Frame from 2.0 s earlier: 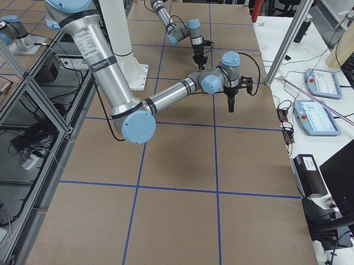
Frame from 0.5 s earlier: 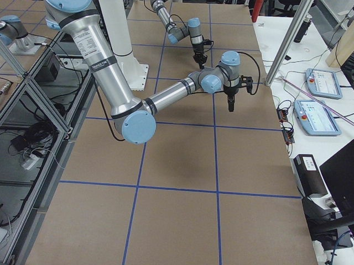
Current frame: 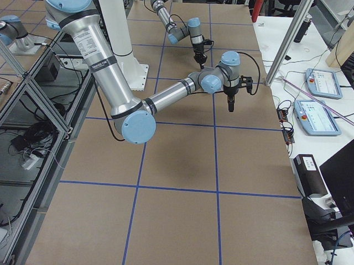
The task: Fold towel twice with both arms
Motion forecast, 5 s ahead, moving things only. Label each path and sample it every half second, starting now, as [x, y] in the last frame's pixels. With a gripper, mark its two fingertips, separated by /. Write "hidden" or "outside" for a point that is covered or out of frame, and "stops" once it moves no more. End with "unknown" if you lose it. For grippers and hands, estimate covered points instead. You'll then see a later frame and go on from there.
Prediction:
robot's left gripper: [202, 68]/[203, 68] [204, 69]/[204, 69] [206, 69]/[206, 69] [205, 67]/[205, 67] [199, 60]/[199, 60] [198, 61]/[198, 61] [200, 64]/[201, 64] [204, 70]/[204, 71] [206, 75]/[206, 75] [208, 75]/[208, 75] [210, 73]/[210, 73]

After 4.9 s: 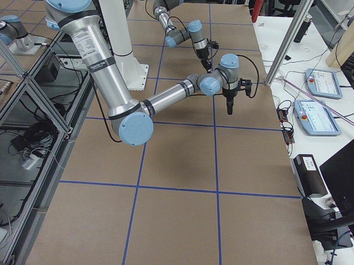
robot's left gripper: [210, 74]/[210, 74] [213, 72]/[213, 72] [216, 72]/[216, 72] [218, 76]/[218, 76] [219, 76]/[219, 76] [219, 75]/[222, 76] [218, 73]/[223, 76] [217, 71]/[223, 75] [216, 62]/[219, 68] [215, 40]/[215, 47] [219, 12]/[216, 18]
robot's right gripper: [230, 101]/[230, 113] [230, 101]/[230, 113] [230, 101]/[230, 113] [230, 101]/[230, 113] [230, 101]/[230, 113] [230, 101]/[230, 113] [230, 102]/[230, 114] [230, 104]/[230, 116] [230, 116]/[232, 129] [226, 140]/[230, 156] [217, 161]/[222, 180]

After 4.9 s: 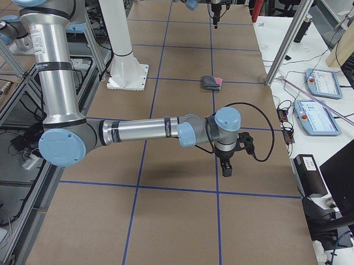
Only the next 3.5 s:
robot's left gripper: [218, 17]/[216, 24] outside/[212, 0] outside outside stops
robot's right gripper: [218, 159]/[224, 177] [210, 169]/[215, 189] [206, 172]/[210, 192] [205, 173]/[209, 193] stops

